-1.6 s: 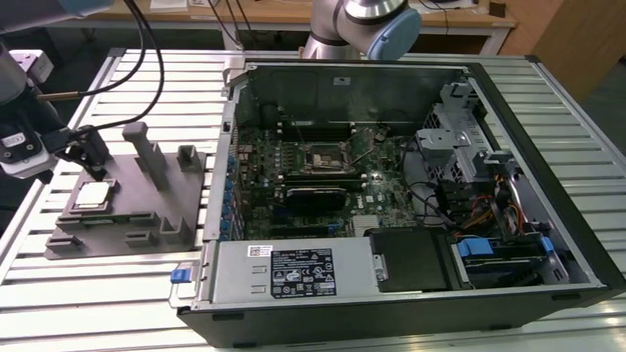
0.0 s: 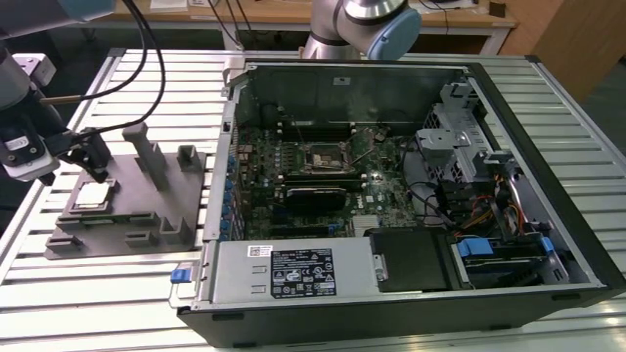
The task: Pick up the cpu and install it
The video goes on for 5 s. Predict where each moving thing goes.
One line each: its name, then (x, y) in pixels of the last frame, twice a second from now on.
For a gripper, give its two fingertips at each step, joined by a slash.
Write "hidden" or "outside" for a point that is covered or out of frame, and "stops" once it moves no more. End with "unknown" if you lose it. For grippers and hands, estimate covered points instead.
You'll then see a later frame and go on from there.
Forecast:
gripper: (106, 184)/(61, 187) (108, 187)/(63, 188) (111, 189)/(67, 191) (113, 191)/(69, 193) (115, 193)/(71, 196) (116, 194)/(73, 196) (117, 195)/(75, 197) (118, 197)/(76, 198) stops

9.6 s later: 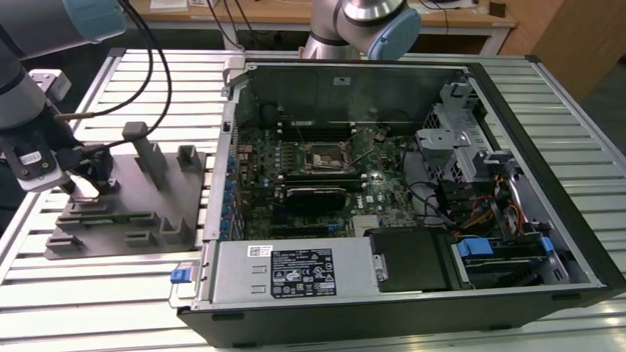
silver CPU: (86, 188) (85, 186) (83, 184) (81, 182) (79, 180) (77, 178) (75, 176) (73, 174) (71, 172) (69, 170) (67, 168)
gripper: (108, 195)/(81, 195) (107, 194)/(80, 194) (106, 192)/(78, 192) (104, 190)/(76, 190) (103, 188)/(74, 188) (101, 186)/(73, 186) (99, 184)/(71, 184) (98, 182)/(69, 183) (97, 181)/(68, 181) (96, 179)/(66, 179) (94, 177)/(65, 177)

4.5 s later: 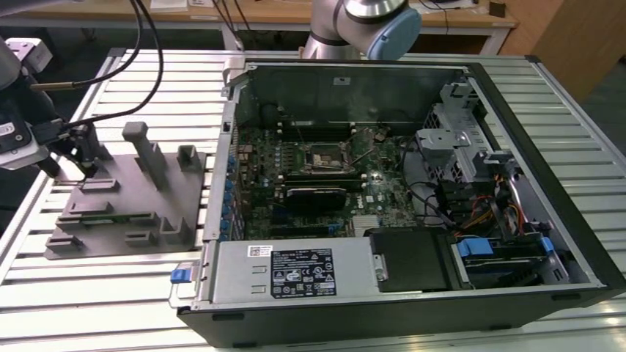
silver CPU: (69, 170) (67, 168) (65, 166) (64, 164) (62, 162) (61, 161) (59, 159) (57, 157) (55, 155) (53, 153) (51, 151)
gripper: (96, 179)/(66, 179) (94, 177)/(65, 177) (93, 175)/(63, 175) (91, 173)/(61, 173) (90, 172)/(60, 172) (89, 170)/(58, 170) (87, 168)/(57, 168) (86, 166)/(55, 166) (84, 164)/(53, 164) (83, 162)/(51, 162) (81, 160)/(50, 161)

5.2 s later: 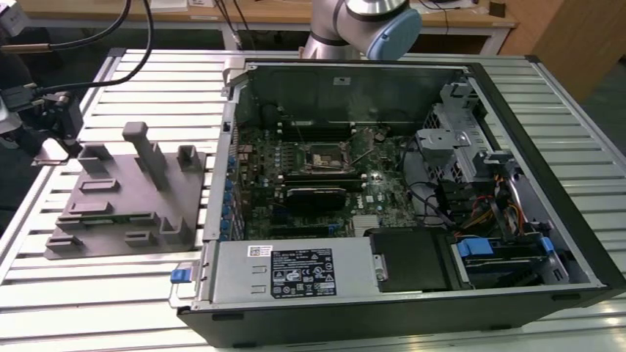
silver CPU: (50, 151) (47, 148) (45, 145) (42, 142) (39, 139) (36, 135) (33, 131) (29, 127) (26, 123) (22, 119) (19, 115)
gripper: (81, 160)/(49, 160) (79, 158)/(47, 158) (77, 155)/(45, 155) (75, 152)/(42, 152) (73, 149)/(40, 149) (70, 145)/(36, 145) (67, 142)/(33, 142) (64, 138)/(30, 138) (61, 134)/(27, 134) (59, 131)/(24, 131) (56, 126)/(20, 126)

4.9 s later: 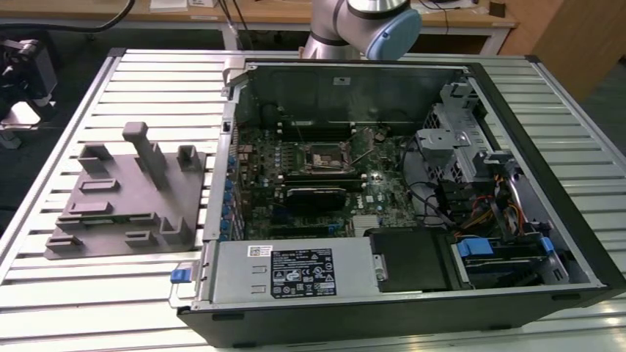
silver CPU: (20, 115) (16, 111) (13, 106) (8, 100) (5, 95) (4, 90) (2, 84) (3, 80) (10, 81) (18, 81) (26, 81)
gripper: (56, 127)/(21, 127) (53, 123)/(17, 123) (50, 119)/(14, 118) (47, 113)/(9, 113) (41, 106)/(4, 106) (35, 98)/outside (34, 94)/outside (40, 94)/(1, 94) (48, 94)/(9, 94) (56, 94)/(17, 94) (63, 94)/(24, 94)

